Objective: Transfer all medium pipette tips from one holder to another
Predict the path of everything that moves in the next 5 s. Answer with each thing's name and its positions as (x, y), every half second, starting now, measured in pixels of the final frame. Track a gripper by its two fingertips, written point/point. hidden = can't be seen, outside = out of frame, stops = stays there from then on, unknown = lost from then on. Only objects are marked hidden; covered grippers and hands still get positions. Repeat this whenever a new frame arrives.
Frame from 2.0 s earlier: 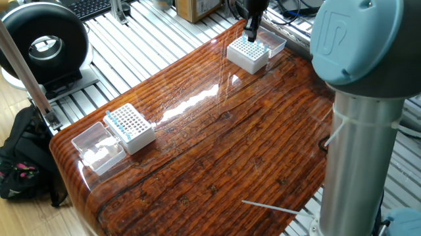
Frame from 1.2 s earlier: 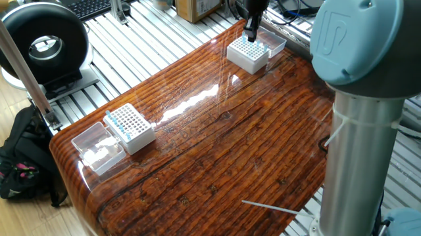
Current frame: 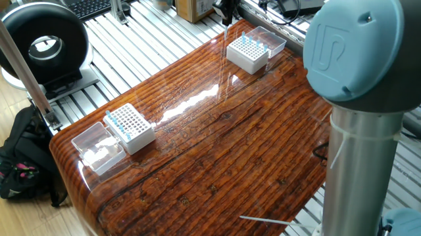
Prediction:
blue pipette tip: (226, 31) (226, 31) (224, 28) (224, 28) (224, 28) (171, 65) (171, 65) (134, 102) (132, 115) stops
gripper: (225, 25)/(226, 25) (222, 22)/(222, 22) (183, 39)/(183, 38) (169, 55)/(169, 55) (169, 59)/(169, 58) (145, 74)/(145, 74) (132, 98)/(132, 97) (130, 109)/(130, 109) (130, 113)/(131, 113) stops

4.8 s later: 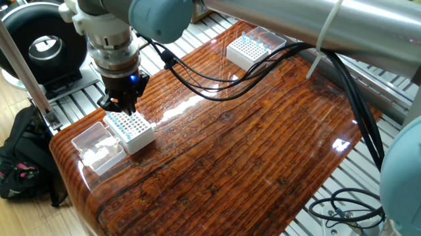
gripper: (130, 113)/(131, 113) (130, 113)/(130, 113) (130, 113)/(130, 112) (127, 117)/(134, 111) (124, 120)/(134, 112) (130, 114)/(137, 108) (154, 95)/(160, 89) (170, 84)/(175, 78) (174, 82)/(180, 77) (191, 65)/(196, 60) (209, 55)/(215, 48)

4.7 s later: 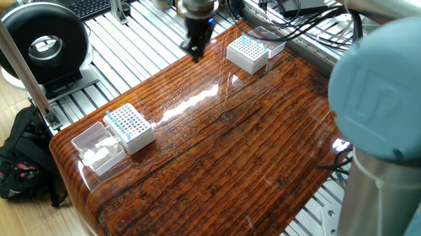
gripper: (197, 61)/(202, 56) (211, 55)/(217, 48) (209, 55)/(218, 49) (216, 47)/(225, 40) (231, 40)/(238, 33) (240, 40)/(245, 33) (242, 41)/(246, 34) (241, 41)/(246, 34) (239, 40)/(244, 34) stops

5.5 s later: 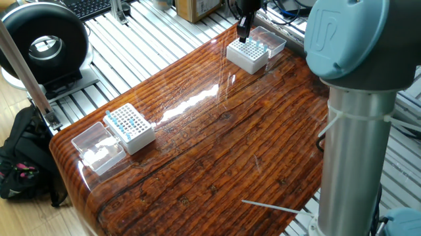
blue pipette tip: hidden hidden hidden hidden (243, 37) (238, 28) (225, 27) (221, 28) (208, 33) stops
gripper: (241, 43)/(244, 38) (242, 42)/(243, 39) (242, 41)/(243, 39) (241, 37)/(242, 35) (240, 30)/(241, 28) (235, 22)/(236, 21) (221, 22)/(221, 22) (211, 26)/(211, 26) (205, 28)/(205, 27) (191, 31)/(192, 30) (153, 45)/(154, 45)

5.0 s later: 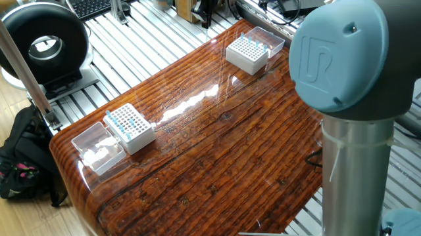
blue pipette tip: (206, 33) (162, 50) (132, 77) (128, 85) (117, 101) (114, 104) (114, 104) (115, 105) (118, 106) (121, 108) (121, 108)
gripper: (205, 27)/(205, 26) (183, 33)/(183, 33) (144, 52)/(144, 52) (126, 70)/(126, 70) (132, 72)/(133, 71) (125, 80)/(126, 80) (113, 99)/(113, 98) (117, 101)/(117, 100) stops

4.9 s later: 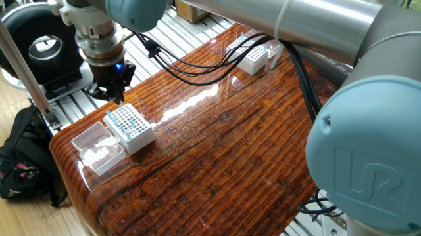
gripper: (119, 102)/(120, 102) (121, 102)/(121, 102) (117, 107)/(126, 101) (117, 109)/(125, 101) (122, 104)/(130, 97) (141, 92)/(147, 85) (153, 87)/(158, 81) (154, 87)/(158, 83) (168, 78)/(173, 74) (193, 64)/(196, 59) (199, 61)/(203, 57)

